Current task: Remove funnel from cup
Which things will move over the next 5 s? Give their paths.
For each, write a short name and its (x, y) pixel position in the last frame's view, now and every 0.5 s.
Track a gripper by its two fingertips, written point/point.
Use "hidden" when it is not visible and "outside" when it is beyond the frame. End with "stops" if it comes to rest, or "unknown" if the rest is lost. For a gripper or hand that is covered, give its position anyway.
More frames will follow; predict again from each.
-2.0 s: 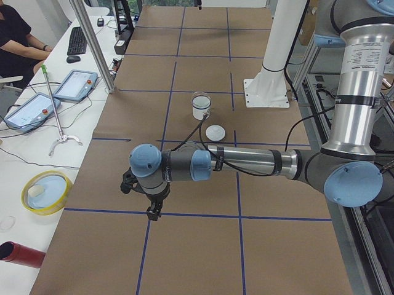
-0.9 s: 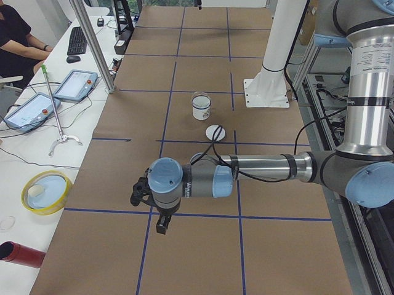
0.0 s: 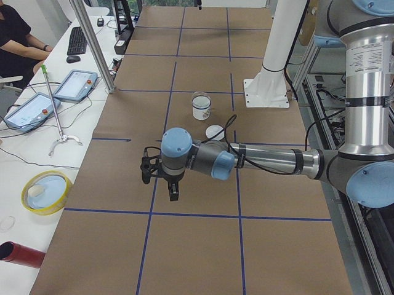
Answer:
clear glass funnel: (201, 100) (201, 100) (201, 100) (201, 100) (201, 100) (201, 100) (200, 95) (198, 90) (197, 84) (177, 96) (157, 108)
robot's left gripper: (172, 196)/(171, 174) (181, 139)/(173, 123) (190, 101)/(178, 90) (193, 96)/(179, 90) (195, 100)/(182, 95) (199, 100)/(186, 96) (198, 100)/(191, 98) (195, 94)/(195, 93) (187, 81)/(187, 81) (165, 81)/(165, 80) (148, 100)/(148, 100)

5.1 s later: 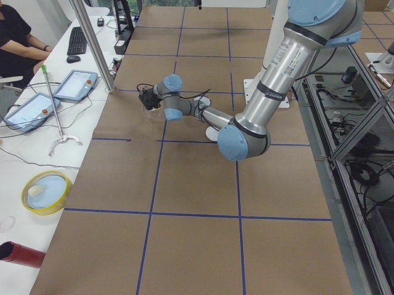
robot's left gripper: (146, 103)/(146, 102) (146, 102)/(145, 102) (148, 106)/(148, 106) (155, 112)/(150, 105) (171, 118)/(163, 106) (204, 130)/(195, 119) (219, 133)/(209, 123) (219, 134)/(210, 125) (218, 134)/(211, 126) stops

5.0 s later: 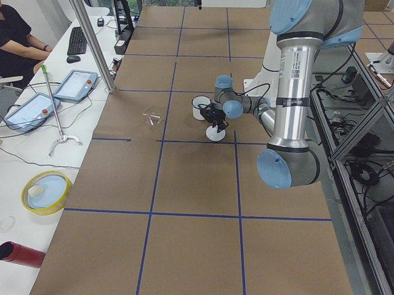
white round lid: (215, 133) (211, 118) (207, 104) (204, 96) (203, 97) (202, 98) stops
robot's left gripper: (219, 133)/(214, 128) (215, 121)/(211, 117) (209, 99)/(205, 96) (205, 93)/(202, 90) (203, 96)/(199, 93) (203, 97)/(200, 93) (204, 97)/(201, 94) stops

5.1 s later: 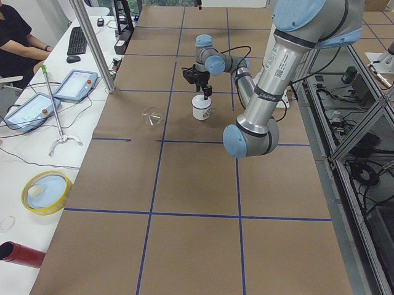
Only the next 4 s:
robot's left gripper: (206, 100)/(199, 93) (196, 103)/(190, 92) (173, 141)/(174, 127) (156, 208)/(164, 188) (159, 207)/(165, 184) (161, 214)/(166, 191) (155, 219)/(163, 196) stops

